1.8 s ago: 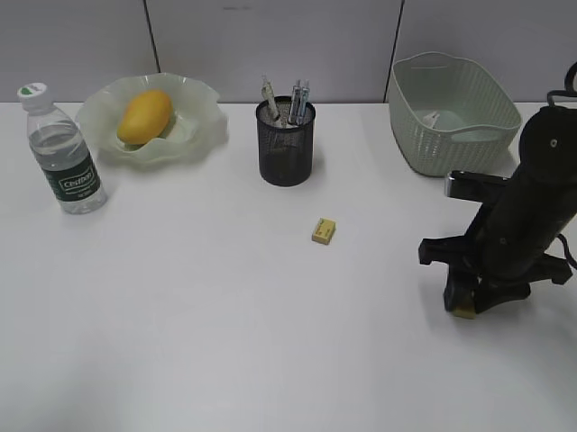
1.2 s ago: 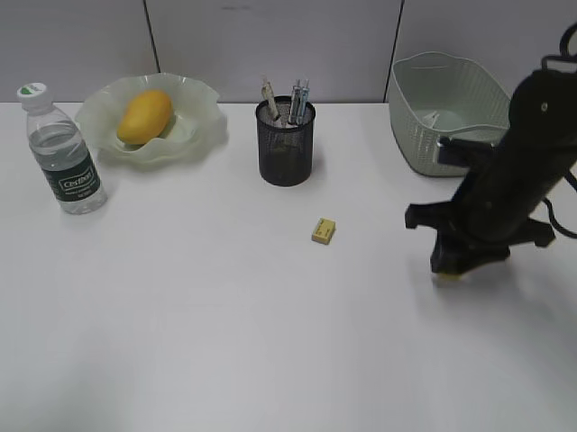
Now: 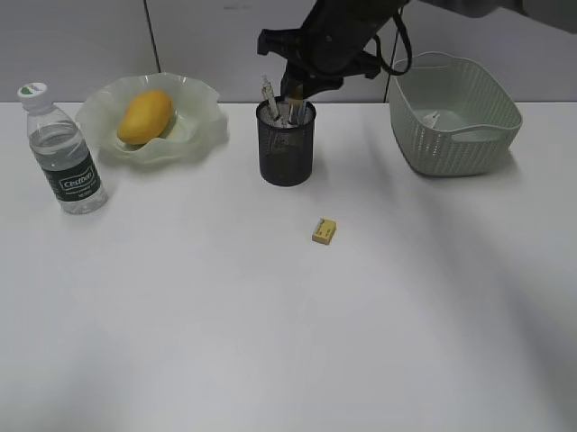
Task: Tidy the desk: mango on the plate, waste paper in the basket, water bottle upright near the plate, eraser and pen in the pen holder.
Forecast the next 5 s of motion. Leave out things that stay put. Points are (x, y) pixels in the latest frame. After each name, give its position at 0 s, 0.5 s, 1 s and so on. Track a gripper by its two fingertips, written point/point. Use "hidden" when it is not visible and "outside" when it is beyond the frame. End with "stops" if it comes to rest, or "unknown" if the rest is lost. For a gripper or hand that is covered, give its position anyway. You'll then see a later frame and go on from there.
yellow eraser: (295, 92) (285, 116) hidden hidden hidden hidden hidden hidden hidden hidden hidden
robot's left gripper: outside outside outside outside outside outside outside/(39, 244) (173, 134)/(212, 149) (268, 169)/(306, 184) (305, 198)/(340, 212) (304, 215)/(337, 229)
robot's right gripper: (284, 90)/(299, 93) (274, 84)/(301, 90) (284, 99)/(316, 101) (338, 97)/(372, 89) (394, 125)/(432, 112) (504, 275)/(546, 255) outside outside outside stops

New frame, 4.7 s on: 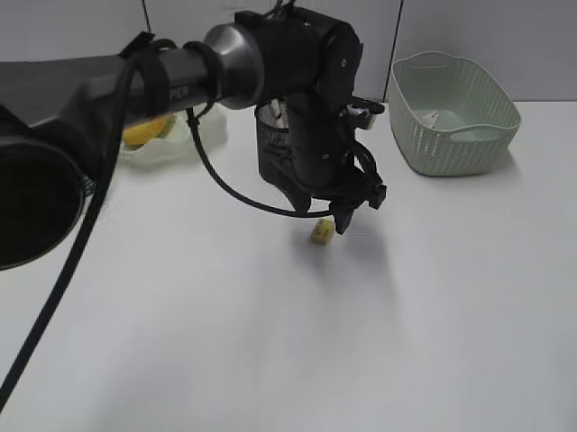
yellow eraser: (324, 230) (324, 230) (323, 231) (323, 190) (329, 95) (278, 62) (277, 108) hidden hidden hidden hidden
robot's left gripper: (308, 210)/(342, 224) (310, 208)/(343, 222) (309, 224)/(339, 238) (313, 227)/(327, 233) (321, 86)/(337, 89) (267, 56)/(282, 58) (273, 103)/(287, 104) (264, 102)/(297, 105) (275, 4)/outside outside (133, 33)/(184, 49)

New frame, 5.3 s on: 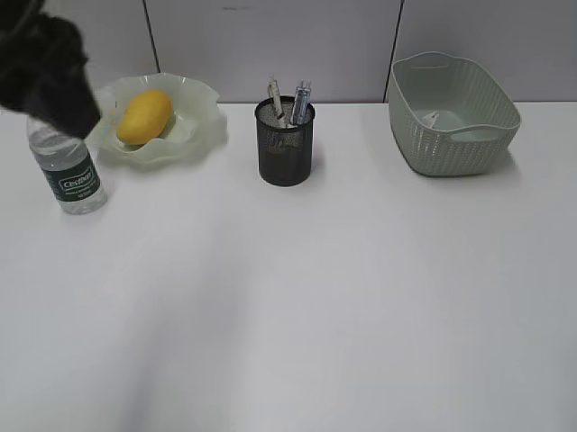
robot's left gripper: (22, 100)/(76, 123) outside outside stops

